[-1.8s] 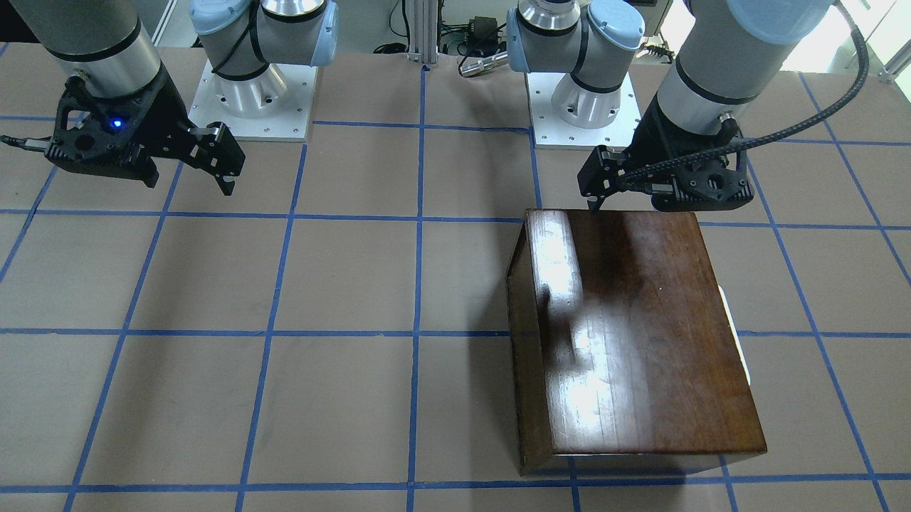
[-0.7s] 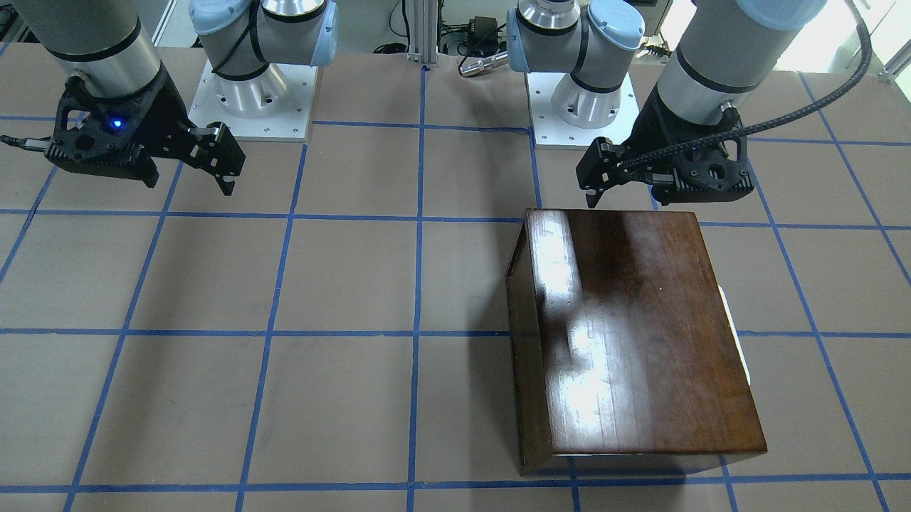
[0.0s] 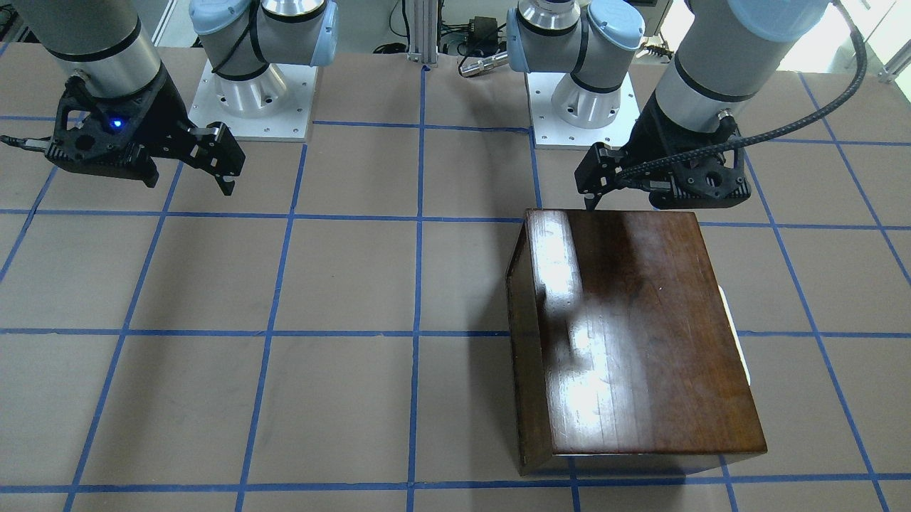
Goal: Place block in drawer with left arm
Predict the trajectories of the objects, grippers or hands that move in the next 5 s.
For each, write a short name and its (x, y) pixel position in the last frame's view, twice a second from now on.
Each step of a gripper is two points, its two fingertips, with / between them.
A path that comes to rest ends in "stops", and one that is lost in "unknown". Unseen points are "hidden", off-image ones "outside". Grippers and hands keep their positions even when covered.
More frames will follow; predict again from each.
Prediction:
robot's left gripper: (655, 205)/(590, 207) (655, 208)/(590, 210) (654, 211)/(588, 213) (669, 217)/(604, 220) (744, 247)/(679, 250) (830, 273)/(769, 280) (851, 303)/(796, 306) (839, 322)/(787, 322) (823, 345)/(771, 339) (803, 354)/(755, 347) (783, 351)/(737, 343)

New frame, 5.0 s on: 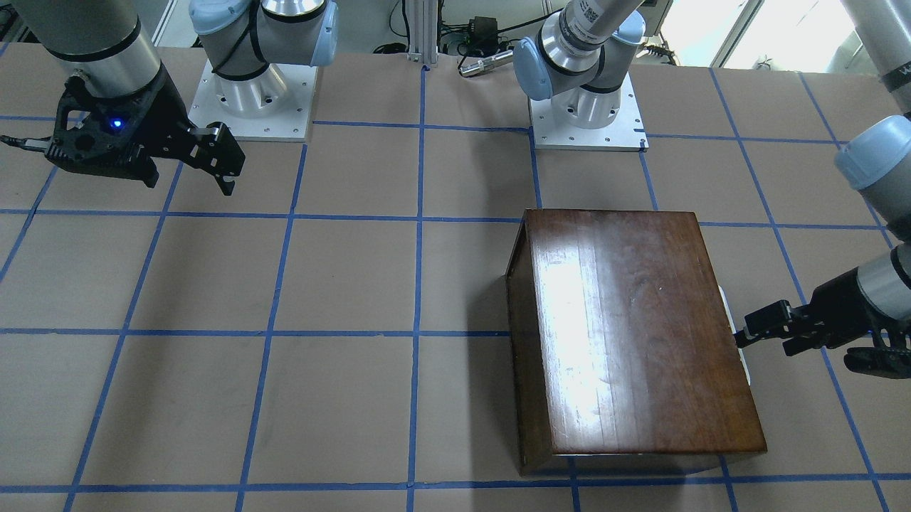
wooden drawer with white handle: (641, 338) (641, 338) (641, 338) (641, 338) (645, 338) (651, 338) (655, 338) (657, 338) (661, 338) (664, 338) (669, 338)
robot's left gripper: (783, 351)/(737, 343) (771, 347)/(727, 339) (765, 347)/(722, 340) (764, 347)/(721, 340) (771, 347)/(726, 340) (778, 346)/(732, 339) (783, 345)/(736, 338) (784, 344)/(737, 335) (790, 347)/(742, 334) (796, 351)/(747, 337) (801, 352)/(751, 338)

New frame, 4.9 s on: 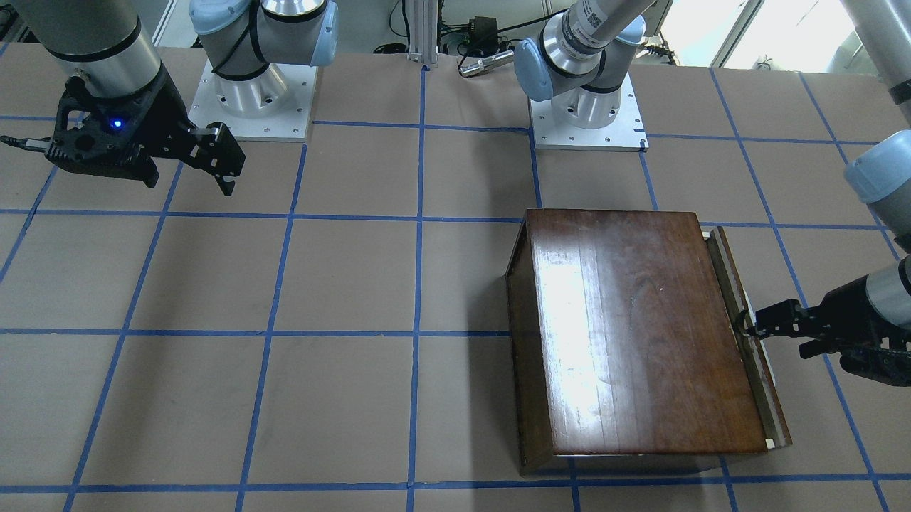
wooden drawer with white handle: (666, 338) (676, 338) (687, 338) (695, 338) (703, 338) (710, 338) (716, 338) (722, 338) stops
robot's left gripper: (797, 352)/(749, 338) (808, 351)/(758, 337) (820, 353)/(769, 339) (829, 356)/(778, 341) (837, 356)/(786, 340) (847, 360)/(794, 343) (853, 359)/(801, 342) (858, 360)/(805, 342) (862, 361)/(810, 343) (864, 358)/(812, 339) (875, 349)/(821, 331)

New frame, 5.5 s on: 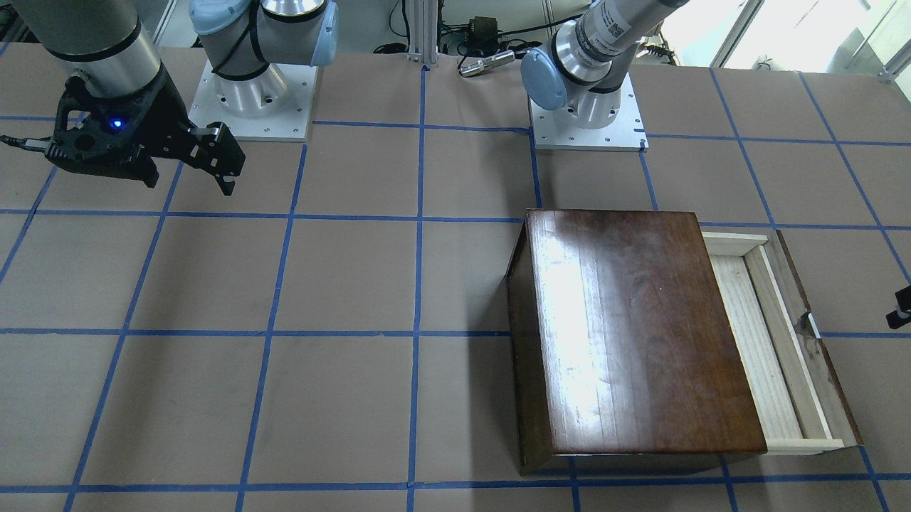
robot's left gripper: outside/(889, 324) outside outside outside outside outside outside outside outside outside outside

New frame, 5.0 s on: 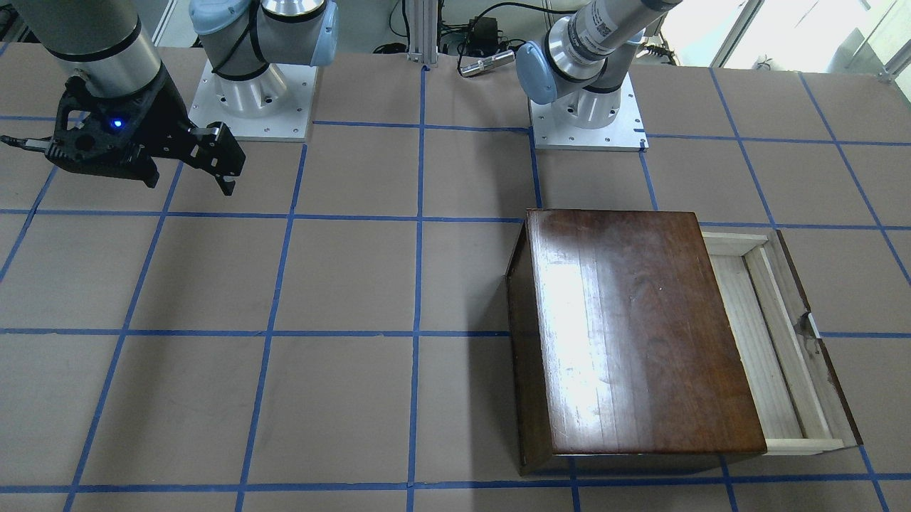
yellow block: hidden hidden (784, 321) (776, 331) (764, 343) (759, 345) stops
robot's left gripper: outside (868, 325)/(830, 322) (810, 321)/(777, 318) (791, 342)/(759, 340) (774, 353)/(744, 350) (774, 354)/(739, 350) (801, 349)/(748, 343) (824, 329)/(768, 328) (795, 298)/(728, 300) (701, 271)/(633, 274) (659, 237)/(593, 239)

